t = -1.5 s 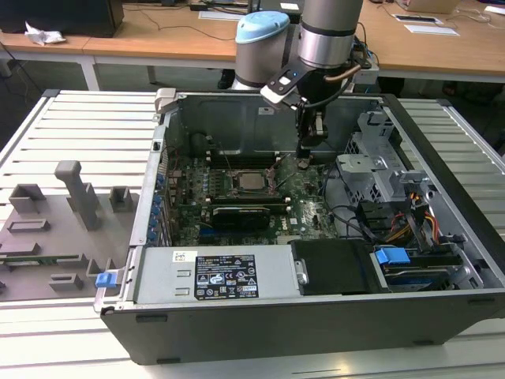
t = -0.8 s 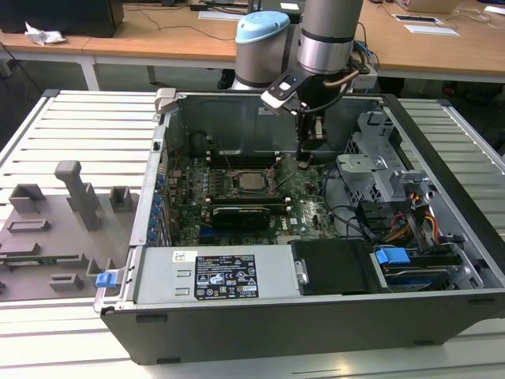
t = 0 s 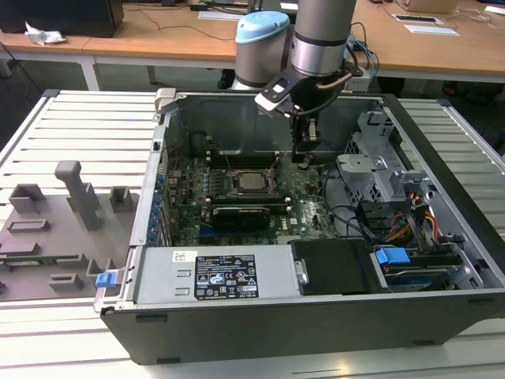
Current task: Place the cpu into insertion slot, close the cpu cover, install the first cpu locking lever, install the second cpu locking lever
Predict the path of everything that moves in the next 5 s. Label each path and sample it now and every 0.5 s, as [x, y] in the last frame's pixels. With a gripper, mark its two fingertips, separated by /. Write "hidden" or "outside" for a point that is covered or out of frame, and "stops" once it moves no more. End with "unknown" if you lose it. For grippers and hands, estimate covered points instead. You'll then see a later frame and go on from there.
metal CPU cover: [275, 168] [274, 168] [272, 169] [271, 169] [264, 173] [254, 180] stops
CPU locking lever: [283, 181] [281, 180] [280, 179] [278, 179] [270, 182] [257, 188] stops
gripper: [298, 162]/[298, 162] [292, 163]/[292, 162] [287, 163]/[286, 162] [282, 163]/[282, 163] [281, 163]/[281, 163] [279, 164]/[279, 163] [277, 164]/[277, 164] [272, 164]/[272, 164] [267, 164]/[267, 164] [263, 164]/[263, 164] [261, 164]/[261, 164]

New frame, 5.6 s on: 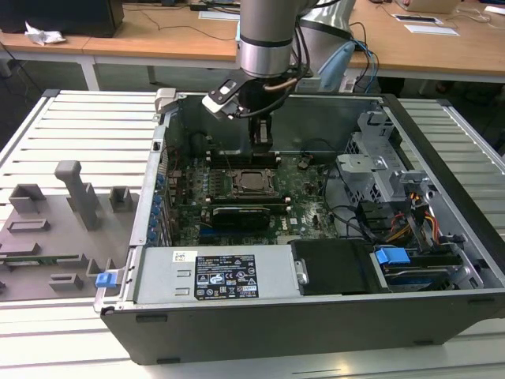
gripper: [256, 165]/[256, 164] [254, 165]/[254, 164] [253, 165]/[253, 164] [253, 162]/[253, 162] [253, 159]/[253, 159] [254, 154]/[254, 154] [254, 152]/[254, 152] stops

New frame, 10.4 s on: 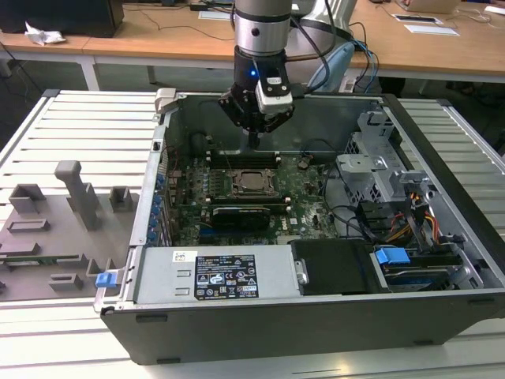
gripper: [254, 148]/[253, 148] [254, 148]/[254, 148] [254, 148]/[254, 148] [253, 148]/[253, 148] [251, 149]/[250, 149] [248, 150]/[247, 150] [241, 151]/[240, 151] [237, 152]/[236, 152] [231, 154]/[231, 154] [222, 156]/[221, 156] [216, 157]/[216, 157]

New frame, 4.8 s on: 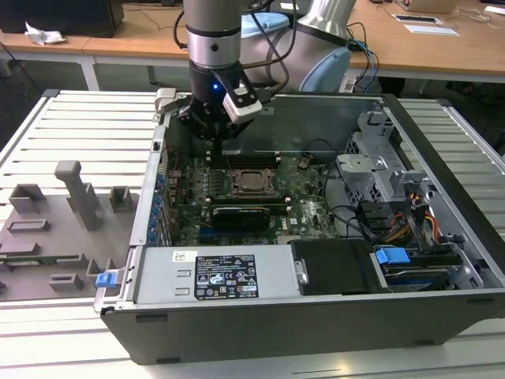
CPU locking lever: [227, 160] [227, 160] [228, 160] [229, 160] [233, 160] [244, 162] [248, 163] stops
gripper: [218, 157]/[217, 157] [216, 156]/[216, 156] [217, 153]/[217, 153] [222, 153]/[221, 153] [228, 153]/[228, 153] [240, 154]/[240, 154] [244, 153]/[244, 153] [245, 155]/[244, 155] [248, 156]/[247, 156] [251, 157]/[251, 157] [252, 158]/[252, 158]

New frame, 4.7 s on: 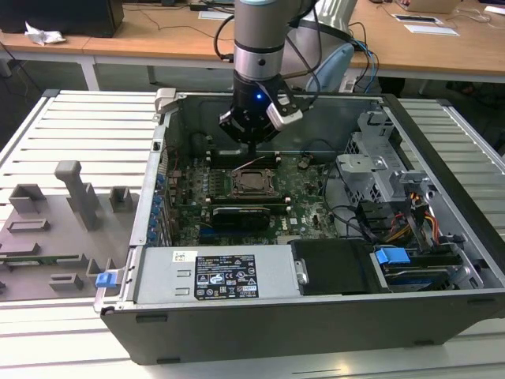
gripper: [252, 158]/[251, 158] [253, 159]/[253, 159] [255, 159]/[255, 159] [257, 159]/[256, 159] [259, 160]/[258, 160] [260, 162]/[259, 162] [260, 164]/[259, 164] [260, 167]/[260, 167] stops

